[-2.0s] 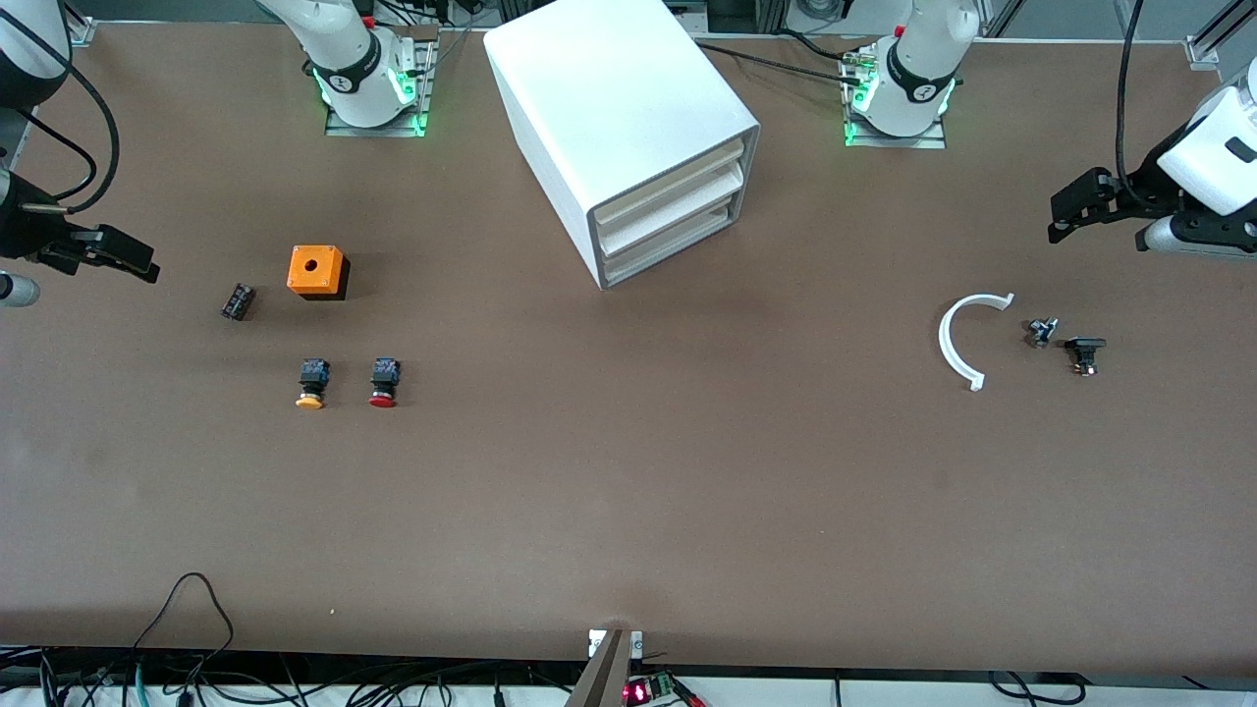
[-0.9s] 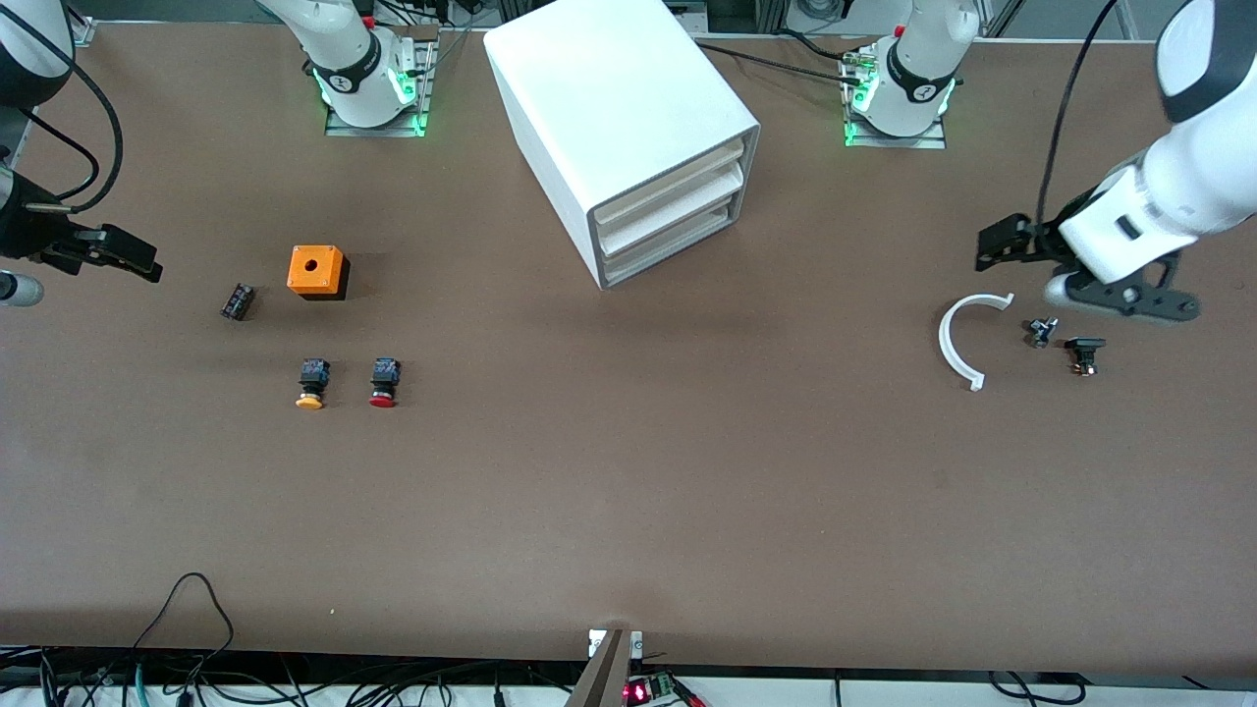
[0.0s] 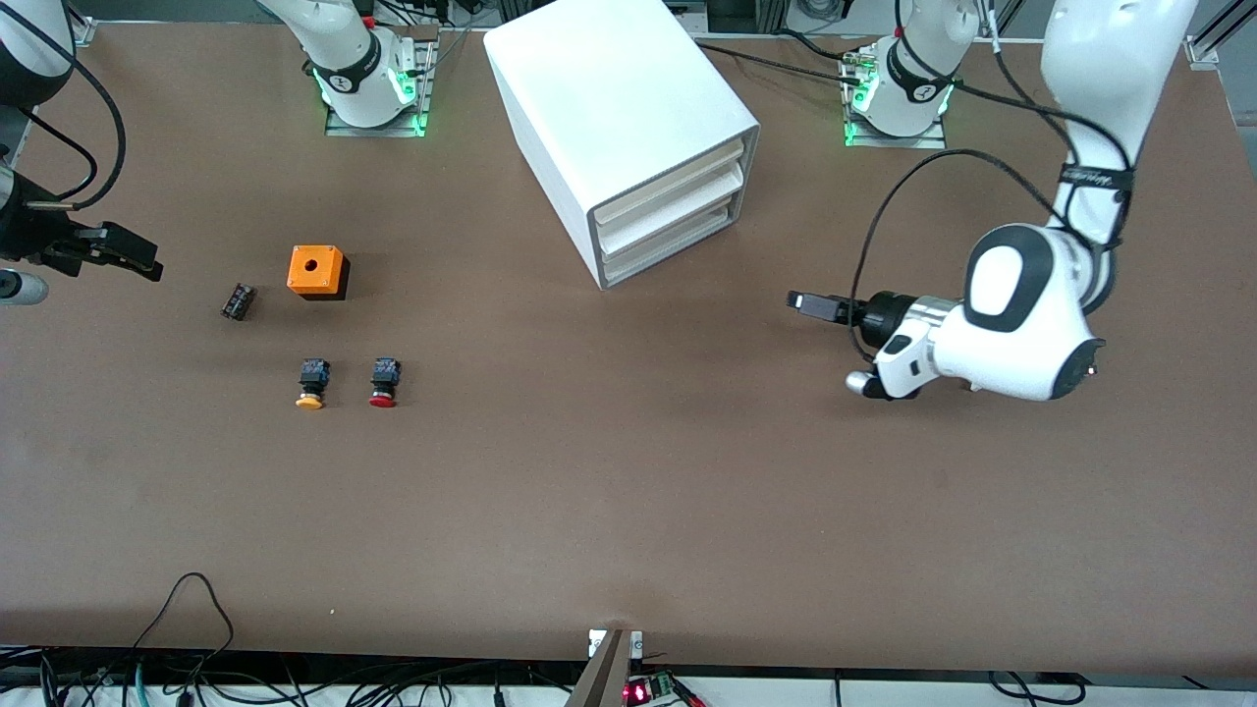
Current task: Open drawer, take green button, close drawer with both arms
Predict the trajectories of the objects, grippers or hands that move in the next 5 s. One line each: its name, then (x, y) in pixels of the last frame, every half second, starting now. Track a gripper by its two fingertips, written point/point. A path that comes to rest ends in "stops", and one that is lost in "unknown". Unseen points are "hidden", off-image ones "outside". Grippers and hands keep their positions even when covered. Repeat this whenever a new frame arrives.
white drawer: (642, 206) (642, 206) (642, 206) (642, 206) (642, 206) (642, 206) (661, 228) (695, 266) stops
robot's left gripper: (790, 297)/(828, 304) (711, 264)/(745, 271) (696, 253)/(723, 263) (679, 237)/(706, 249) (667, 224)/(690, 235) (669, 222)/(676, 227) (691, 255)/(697, 260) (730, 309)/(745, 317) (820, 361)/(860, 390) (993, 287)/(1055, 326) (1044, 220)/(1130, 238)
robot's right gripper: (81, 269)/(155, 274) (81, 269)/(156, 274) (82, 267)/(156, 273) (85, 264)/(158, 270) (87, 261)/(160, 268) (88, 261)/(161, 268) (107, 281)/(178, 288) (139, 295)/(207, 299) (338, 350)/(398, 336) (511, 343)/(563, 307) (617, 318)/(651, 268)

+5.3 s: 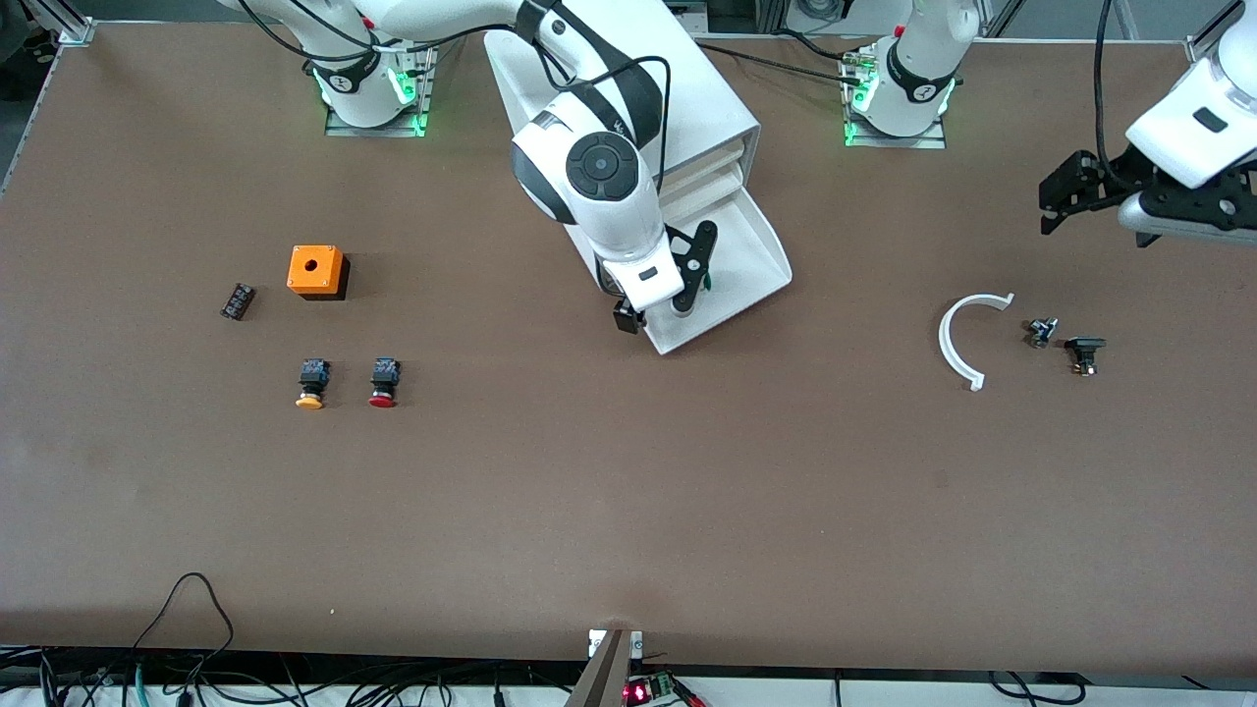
green push button: (685, 283) (685, 283) (685, 283) (685, 283) (685, 283) (690, 286) (676, 307) (572, 368) (492, 389) (455, 378) (450, 379)
robot's left gripper: (1044, 228)/(1132, 240) (1055, 249)/(1139, 258) (1054, 250)/(1138, 259) (1075, 255)/(1159, 262) (1079, 261)/(1163, 267) (1073, 267)/(1156, 274) (1052, 283)/(1132, 290) (1020, 304)/(1094, 314) (889, 367)/(951, 371) (781, 380)/(832, 372) (719, 341)/(766, 329)
robot's right gripper: (638, 322)/(659, 270) (667, 314)/(674, 261) (664, 303)/(667, 252) (664, 304)/(667, 254) (672, 303)/(673, 262) (677, 296)/(677, 279) (675, 316)/(679, 297) (560, 383)/(577, 368) (452, 380)/(473, 375) (439, 375)/(459, 372) (436, 369)/(456, 367)

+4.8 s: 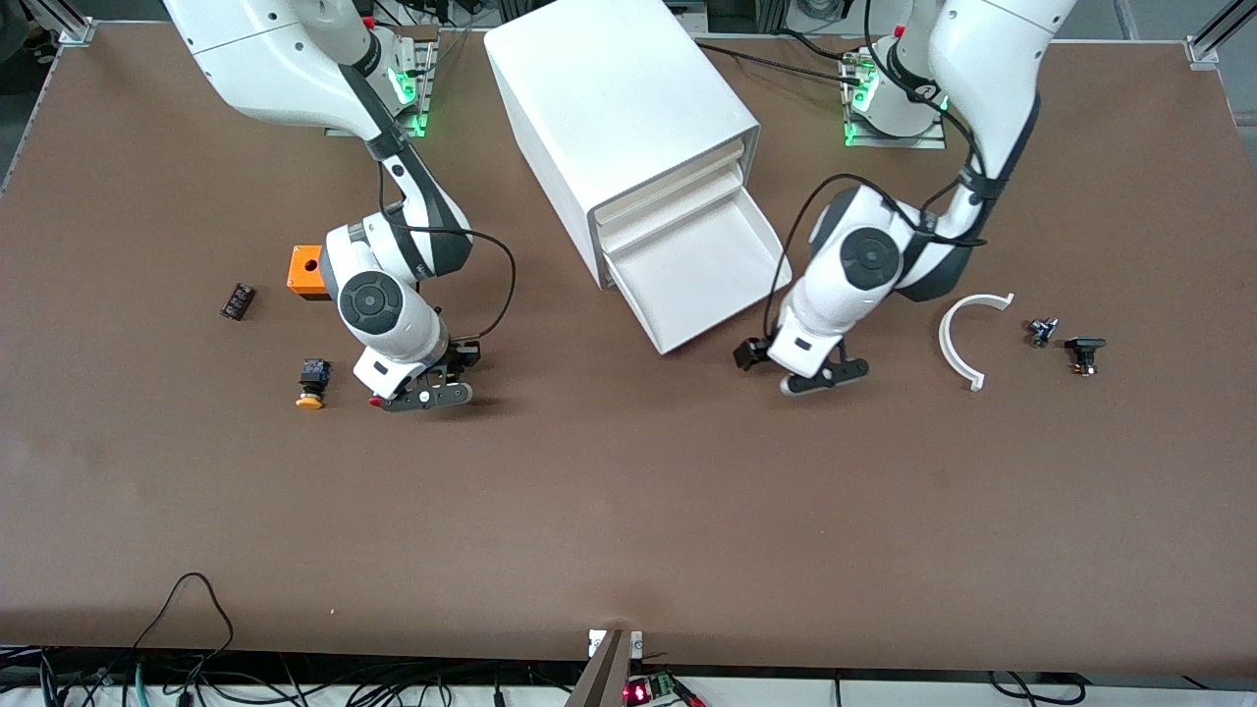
white drawer: (697, 269) (680, 249) (652, 214) (645, 208) stops
robot's left gripper: (745, 366)/(793, 355) (708, 319)/(755, 307) (671, 263)/(718, 254) (667, 245)/(715, 237) (665, 238)/(715, 232) (719, 292)/(772, 285) (869, 296)/(939, 300) (1044, 213)/(1131, 221) (1065, 205)/(1154, 212) stops
robot's right gripper: (439, 370)/(457, 368) (421, 374)/(458, 374) (353, 362)/(414, 367) (236, 348)/(304, 364) (118, 300)/(191, 324) (61, 276)/(139, 289) (83, 263)/(158, 273) (94, 245)/(167, 254) stops

